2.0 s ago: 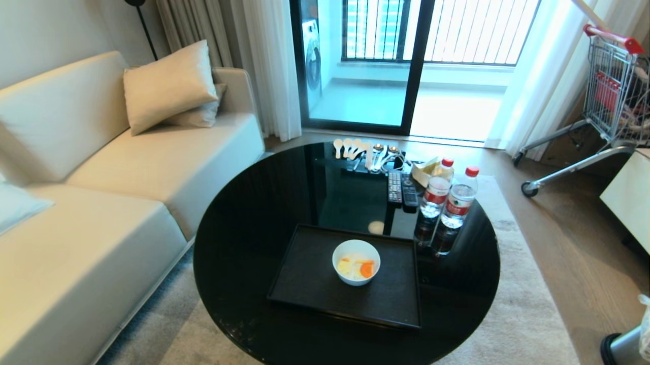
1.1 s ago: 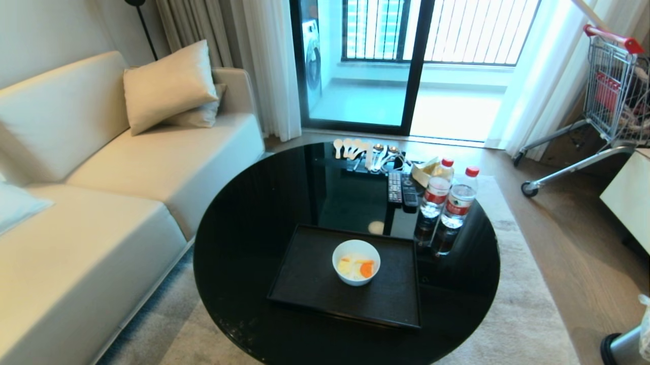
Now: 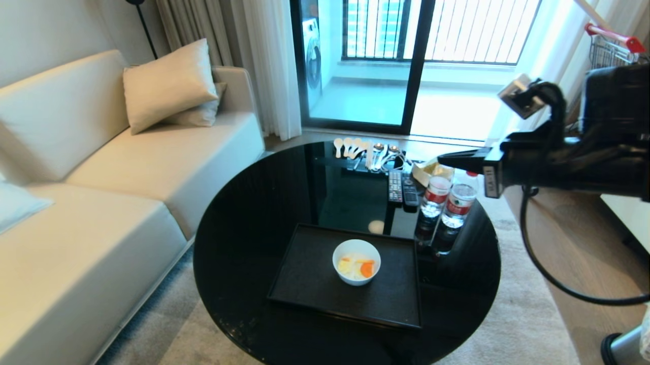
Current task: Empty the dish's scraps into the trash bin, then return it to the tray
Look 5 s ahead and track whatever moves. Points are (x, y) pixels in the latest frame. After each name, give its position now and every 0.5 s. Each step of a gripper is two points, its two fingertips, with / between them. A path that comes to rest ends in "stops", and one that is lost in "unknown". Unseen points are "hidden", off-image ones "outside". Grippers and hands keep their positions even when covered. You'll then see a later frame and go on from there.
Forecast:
pale blue bowl with food scraps: (356, 263) (356, 263) (356, 263) (356, 263) (356, 263) (356, 263) (356, 263) (356, 263) (356, 263) (360, 256) (363, 250)
robot's right gripper: (439, 159)/(439, 158) (376, 189)/(377, 189) (364, 225)/(365, 225) (369, 233)/(383, 235) (371, 239)/(400, 243) (369, 250)/(403, 252) (363, 252)/(399, 252) (361, 254)/(397, 254) (360, 255)/(396, 255) (373, 255)/(387, 254) (379, 255)/(380, 254)

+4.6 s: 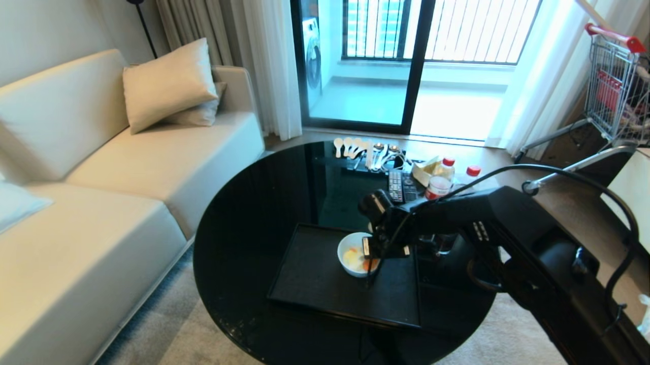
pale blue bowl with food scraps: (361, 254) (364, 249) (368, 244) (378, 234) (423, 225) (491, 251) (555, 296) (579, 314) (588, 330) (584, 330) (580, 329)
robot's right gripper: (378, 254)/(381, 254) (379, 254)/(380, 254) (382, 247)/(383, 247) (400, 236)/(401, 237) (441, 226)/(442, 226) (520, 251)/(522, 251) (584, 307)/(587, 308) (605, 323)/(608, 324) (615, 342)/(617, 343) (608, 338)/(610, 339) (606, 337)/(608, 338)

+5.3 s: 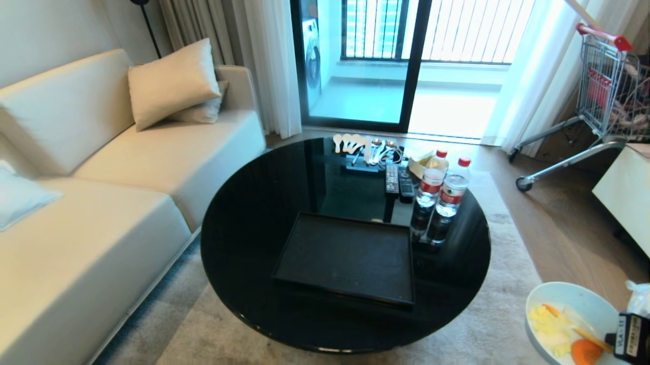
robot's right gripper: (606, 339)/(609, 340) (607, 339)/(609, 340) (606, 337)/(609, 338) (607, 332)/(609, 333) (609, 333)/(611, 334) (612, 334)/(614, 335) (613, 334)/(616, 335) (614, 333)/(616, 334) (614, 333)/(616, 334) (613, 331)/(615, 331) (609, 325)/(611, 326)

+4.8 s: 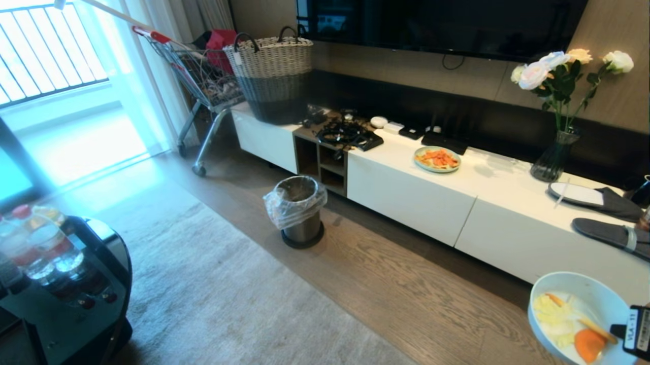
pale blue bowl with food scraps: (583, 319) (580, 317) (577, 316) (574, 315) (573, 315) stops
robot's right gripper: (611, 329)/(613, 330) (607, 322)/(609, 323) (602, 319)/(604, 320) (599, 319)/(601, 320) stops

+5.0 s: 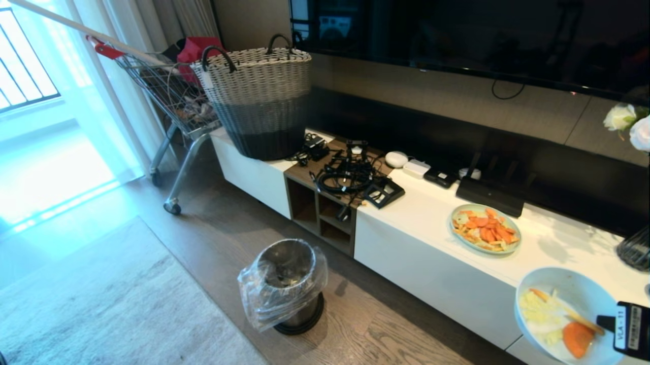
pale blue bowl with food scraps: (569, 316) (569, 316) (569, 316) (569, 315) (569, 315) (569, 316) (568, 315) (568, 314) (565, 308) (558, 296) (555, 290)
robot's right gripper: (596, 319)/(598, 320) (594, 318)/(597, 318) (594, 315)/(596, 316) (596, 314)/(598, 314) (596, 315)/(599, 315) (597, 316)/(599, 317) (597, 317)/(599, 317) (596, 315)/(599, 316) (589, 298)/(591, 299) (579, 281)/(581, 281) (579, 283)/(581, 283)

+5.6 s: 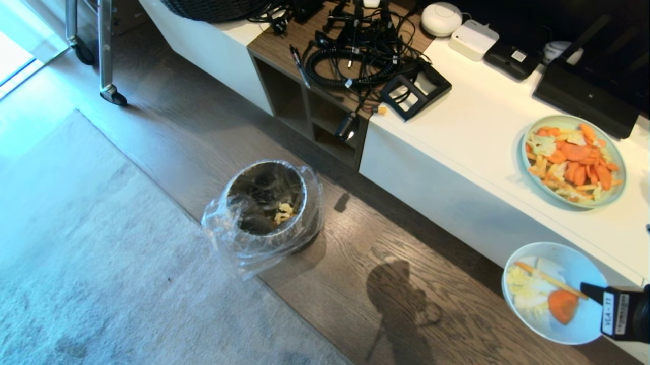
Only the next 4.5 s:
pale blue bowl with food scraps: (557, 293) (556, 294) (556, 296) (556, 295) (537, 262) (492, 224) (439, 188) (404, 188) (393, 178) (388, 166)
robot's right gripper: (580, 287)/(582, 287) (580, 287)/(582, 287) (581, 289)/(583, 290) (581, 290)/(583, 290) (565, 260)/(567, 260) (509, 200)/(511, 200) (460, 174)/(461, 173) (422, 169)/(424, 169) (409, 168)/(410, 167) (404, 146)/(405, 145)

